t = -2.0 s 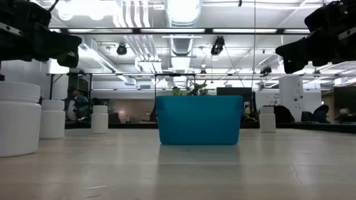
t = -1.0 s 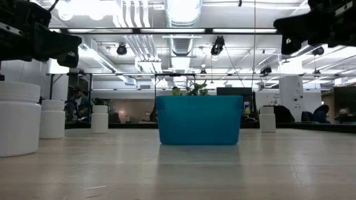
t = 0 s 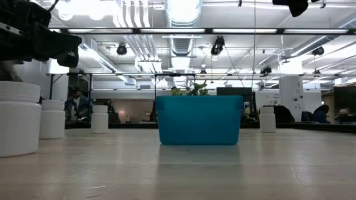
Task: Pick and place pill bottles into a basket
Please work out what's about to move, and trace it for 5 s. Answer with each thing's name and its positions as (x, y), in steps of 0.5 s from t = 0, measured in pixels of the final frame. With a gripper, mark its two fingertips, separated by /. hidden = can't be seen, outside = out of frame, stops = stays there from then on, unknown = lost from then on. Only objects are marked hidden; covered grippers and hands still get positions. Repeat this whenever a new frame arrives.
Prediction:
robot's right gripper: (272, 3)/(272, 3) (267, 12)/(267, 12) (270, 25)/(270, 25) (263, 44)/(263, 44) (261, 58)/(261, 58) (261, 59)/(263, 59) (260, 62)/(265, 64) (261, 71)/(267, 72) (263, 93)/(267, 94) (262, 107)/(265, 107) (262, 112)/(264, 113)

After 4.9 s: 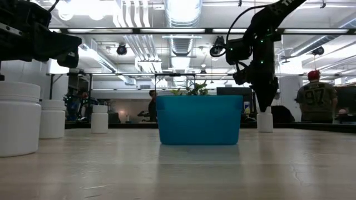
white pill bottle: (265, 119) (265, 119) (265, 119) (265, 119) (264, 119) (261, 113) (256, 103) (245, 87) (232, 67) (218, 46) (213, 38)
robot's right gripper: (262, 112)/(265, 112) (261, 115)/(263, 115) (261, 115)/(263, 115) (263, 116)/(265, 116) (262, 115)/(264, 115) (263, 114)/(265, 114) (255, 98)/(257, 99) (246, 87)/(247, 88) (232, 65)/(233, 67) (221, 38)/(221, 43) (217, 27)/(216, 33)

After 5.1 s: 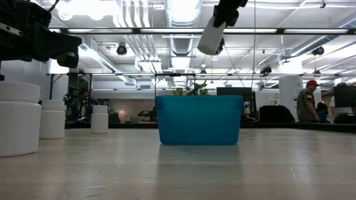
white pill bottle: (212, 36) (205, 59) hidden hidden hidden hidden hidden hidden hidden hidden hidden
robot's right gripper: (216, 28)/(214, 34) (208, 52)/(206, 56) (206, 81)/(204, 83) (211, 101)/(208, 102) (212, 103)/(209, 104) (212, 104)/(209, 104) (213, 104)/(210, 104) (215, 95)/(212, 94) (214, 65)/(213, 67) (226, 38)/(220, 46) (262, 0)/(245, 18)

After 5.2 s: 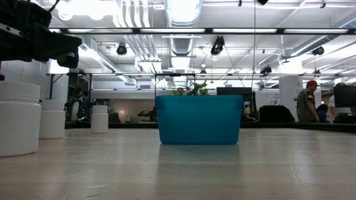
robot's right gripper: outside/(263, 3) outside outside outside/(355, 14) outside outside outside outside outside outside (307, 31)/(275, 41)

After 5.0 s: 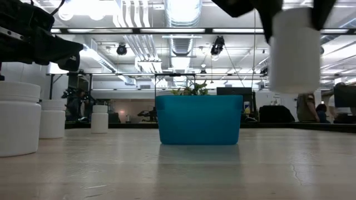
white pill bottle: (295, 52) (233, 44) (213, 68) (208, 99) hidden hidden hidden hidden hidden hidden hidden
robot's right gripper: (307, 31)/(275, 41) (242, 29)/(225, 35) (219, 57)/(208, 60) (212, 88)/(203, 89) (216, 106)/(206, 106) (218, 106)/(206, 107) (220, 107)/(207, 108) (220, 107)/(206, 107) (216, 78)/(204, 80) (265, 33)/(247, 45) outside/(334, 21)

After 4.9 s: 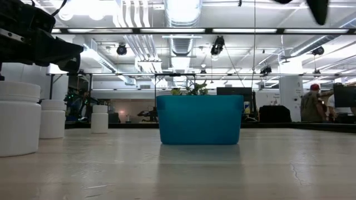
white pill bottle: hidden hidden hidden hidden hidden hidden hidden hidden hidden (280, 45) (246, 50)
robot's right gripper: outside/(322, 24) outside outside outside outside outside outside outside outside/(349, 33) (280, 19)/(264, 25) (237, 37)/(226, 40)

